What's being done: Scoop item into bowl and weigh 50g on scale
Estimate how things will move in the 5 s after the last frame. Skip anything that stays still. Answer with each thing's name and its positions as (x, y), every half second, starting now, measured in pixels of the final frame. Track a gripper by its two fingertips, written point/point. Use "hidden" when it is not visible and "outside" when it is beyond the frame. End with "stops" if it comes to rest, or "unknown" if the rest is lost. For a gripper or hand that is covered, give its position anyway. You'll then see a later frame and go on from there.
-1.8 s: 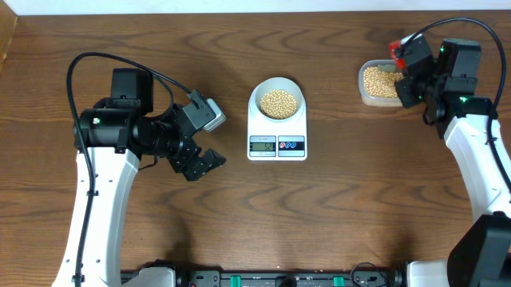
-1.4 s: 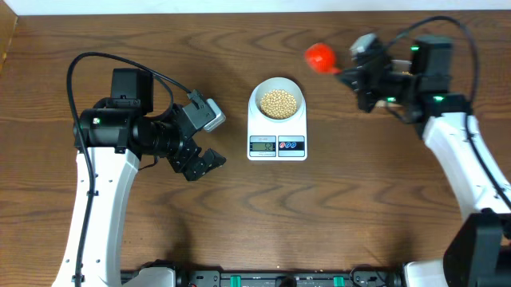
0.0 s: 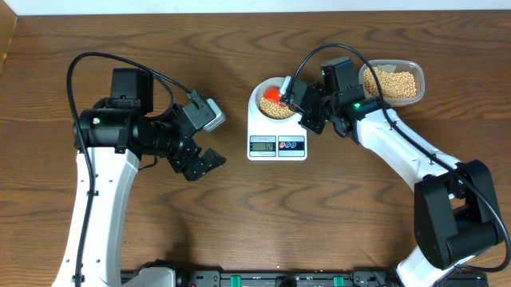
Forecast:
red measuring scoop: (282, 98) (282, 100) (285, 101) (292, 94) (294, 90) (294, 88) (287, 93) (281, 96) (282, 97) (288, 97) (292, 93)
robot's right gripper: (291, 107)/(291, 107) (290, 109)/(290, 109) (292, 108)/(292, 108) (300, 99)/(300, 99) (302, 96)/(302, 96) (302, 96)/(302, 96) (299, 98)/(299, 98) (291, 107)/(291, 107) (290, 107)/(290, 107) (296, 104)/(296, 104) (302, 101)/(302, 101)

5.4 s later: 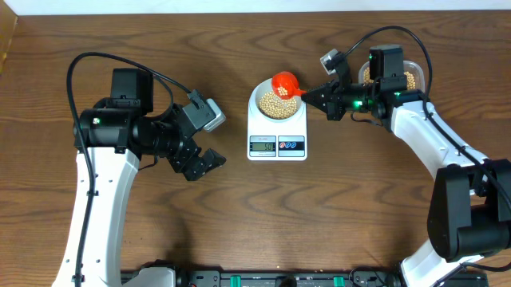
red measuring scoop: (295, 89) (318, 77) (375, 69) (395, 80) (396, 76) hidden (412, 120) (382, 154) (383, 160) (388, 163) (388, 163)
robot's right gripper: (303, 96)/(303, 96) (323, 84)/(323, 84) (389, 75)/(389, 75) (398, 89)/(398, 89) (401, 82)/(401, 82) (413, 82)/(413, 82) (409, 125)/(409, 125) (379, 159)/(380, 159) (378, 158)/(404, 176) (393, 132)/(425, 144) (396, 114)/(435, 108)

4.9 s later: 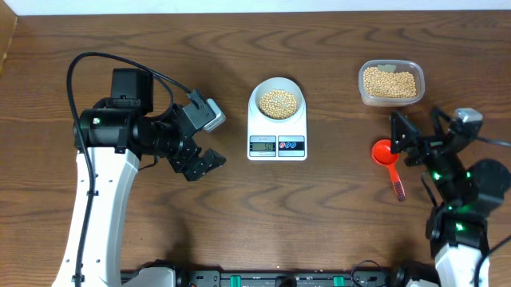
robot's right gripper: (393, 113)/(431, 108) (394, 119)/(433, 114) (367, 133)/(407, 119) (377, 156)/(424, 149) (391, 154)/(438, 155) (388, 158)/(434, 159) stops

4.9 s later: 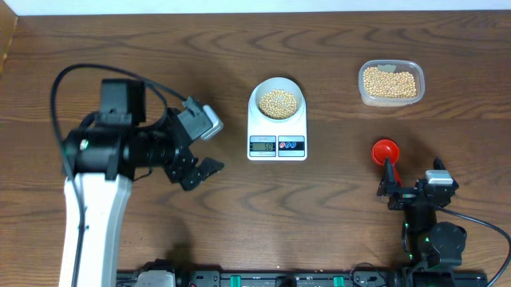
robot's left gripper: (198, 132)/(221, 167) (184, 140)/(219, 175) (170, 158)/(211, 176) (159, 162)/(199, 167) (158, 161)/(196, 164) (153, 163)/(191, 161) stops

